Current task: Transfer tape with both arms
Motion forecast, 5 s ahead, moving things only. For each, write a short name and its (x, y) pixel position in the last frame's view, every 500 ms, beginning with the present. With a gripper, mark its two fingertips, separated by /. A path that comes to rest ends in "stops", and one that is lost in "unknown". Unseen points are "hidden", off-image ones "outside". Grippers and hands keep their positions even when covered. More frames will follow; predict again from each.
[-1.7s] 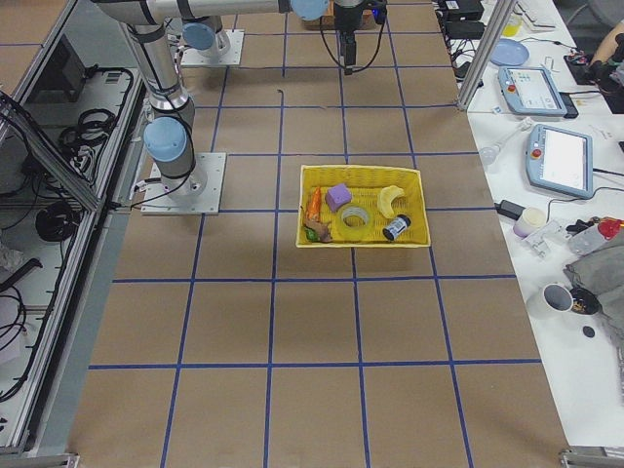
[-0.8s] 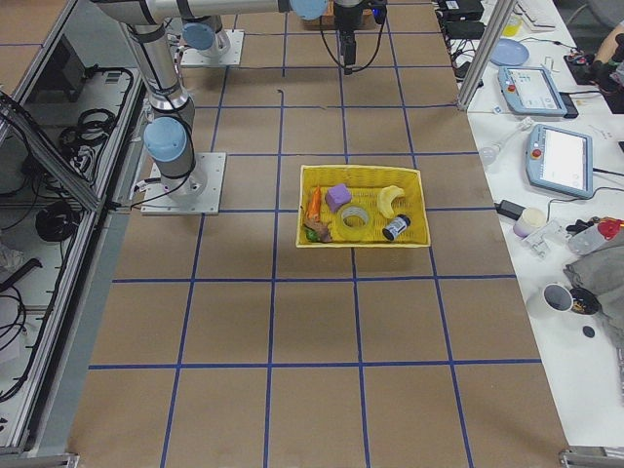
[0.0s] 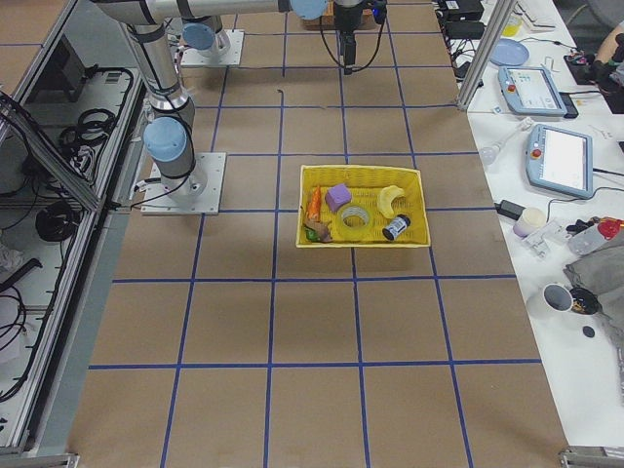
robot's right gripper: (345, 56)/(348, 73) (345, 56)/(348, 73) (345, 56)/(348, 74) (345, 56)/(348, 74) (345, 56)/(348, 74) (349, 56)/(352, 75) (351, 58)/(354, 78) (358, 78)/(363, 99) (364, 127)/(378, 149) (361, 195)/(380, 217) (353, 218)/(372, 237)

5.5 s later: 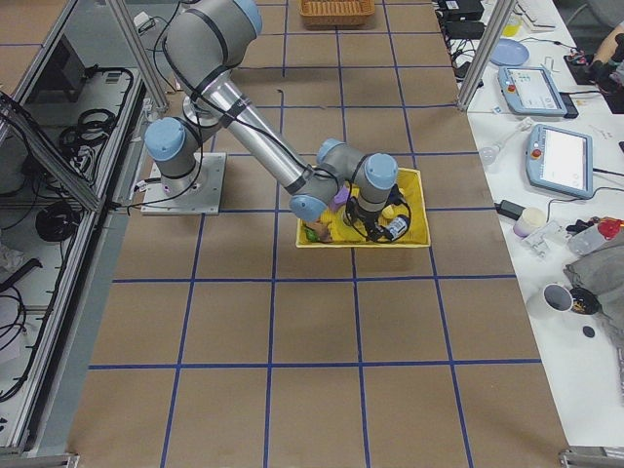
yellow tape roll: (355, 222) (366, 211) (382, 179) (385, 142) (373, 112) (366, 99) (362, 102) stops
robot's left gripper: outside outside outside outside outside outside outside outside outside outside/(351, 2) (363, 9)/(368, 19)
robot's right gripper: (353, 222)/(368, 239) (365, 227)/(370, 231) (393, 194)/(398, 198) (401, 139)/(405, 143) (384, 107)/(387, 111) (365, 102)/(368, 106) (364, 104)/(366, 108) (367, 100)/(373, 108) (370, 76)/(380, 92) (358, 63)/(367, 81) (353, 51)/(361, 69)

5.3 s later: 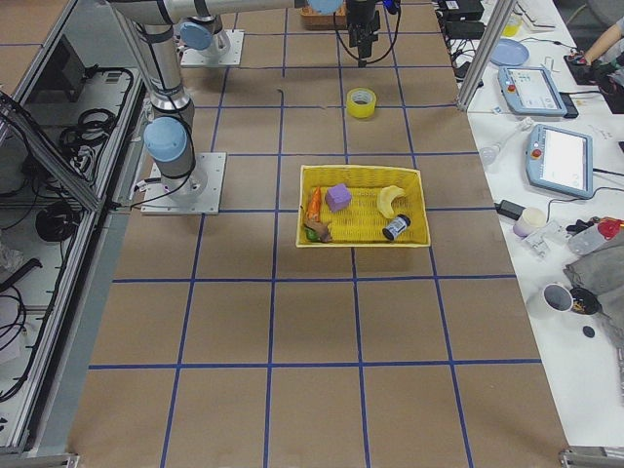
robot's left gripper: (367, 33)/(374, 41) (355, 61)/(365, 71) (350, 77)/(362, 88) (350, 85)/(362, 94) (352, 90)/(359, 96) (354, 81)/(357, 83) (361, 23)/(364, 26) outside outside outside outside

